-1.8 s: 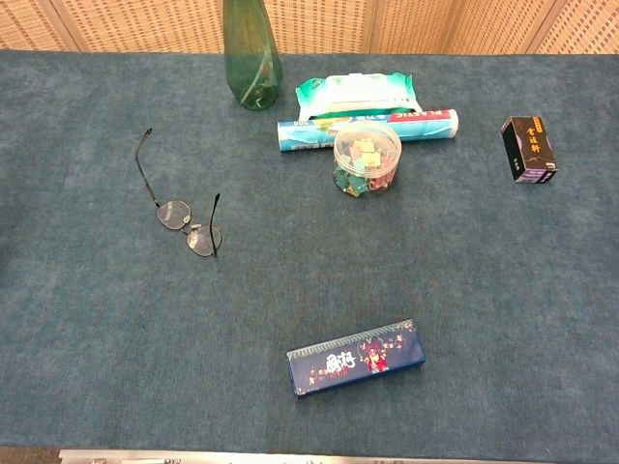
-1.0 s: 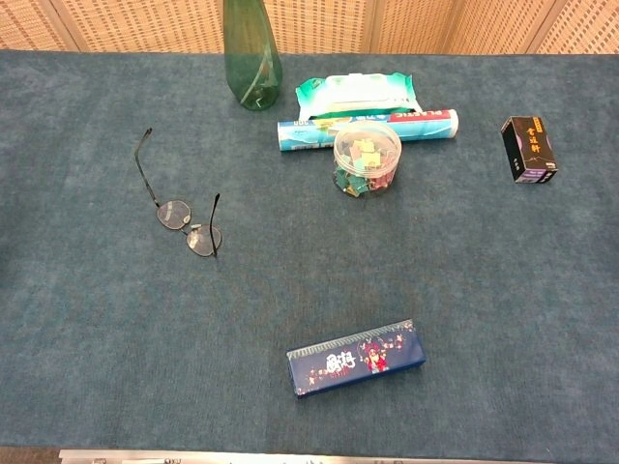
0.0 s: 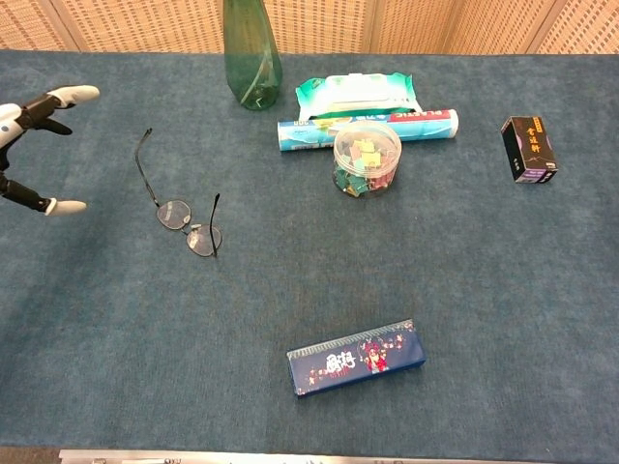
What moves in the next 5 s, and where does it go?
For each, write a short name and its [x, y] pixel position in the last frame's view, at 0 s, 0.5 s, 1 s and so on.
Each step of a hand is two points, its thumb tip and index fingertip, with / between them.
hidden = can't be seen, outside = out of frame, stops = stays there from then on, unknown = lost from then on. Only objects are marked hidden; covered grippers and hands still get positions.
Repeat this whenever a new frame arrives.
thin black-framed eyeglasses: [183, 211] [183, 211] [183, 211] [183, 211] [182, 210] [174, 204] [153, 193] [115, 188] [109, 188] stops
left white and black robot hand: [84, 206]/[97, 93] [114, 195]/[127, 91] [139, 186]/[152, 89] [151, 182]/[160, 90] [154, 177]/[159, 87] [141, 173]/[139, 81] [110, 168]/[101, 73] [66, 173]/[46, 75] [41, 176]/[21, 74] [17, 178]/[1, 72] [5, 172]/[3, 64]

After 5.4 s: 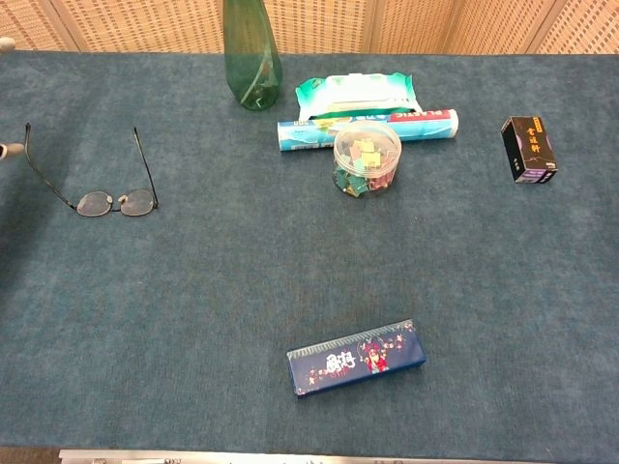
thin black-framed eyeglasses: [104, 188] [109, 188] [114, 190] [116, 193] stops
left white and black robot hand: [22, 148]/[14, 44] [60, 147]/[55, 44] [87, 162]/[88, 63] [106, 174]/[108, 81] [119, 183]/[122, 93] [121, 185]/[123, 96] [106, 171]/[104, 75] [103, 136]/[92, 33] [114, 111]/[101, 1] [151, 132]/[153, 10] [152, 144]/[158, 32]

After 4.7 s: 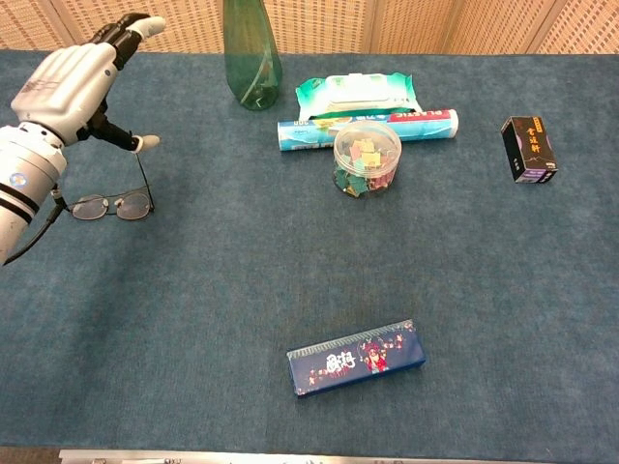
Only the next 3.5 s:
thin black-framed eyeglasses: [114, 196] [113, 195] [111, 198] [111, 202] [110, 205] [110, 209] stops
left white and black robot hand: [158, 140]/[163, 23] [149, 146]/[155, 38] [113, 155]/[112, 48] [105, 171]/[103, 71] [103, 186]/[101, 92] [106, 198]/[105, 109] [95, 186]/[92, 90] outside

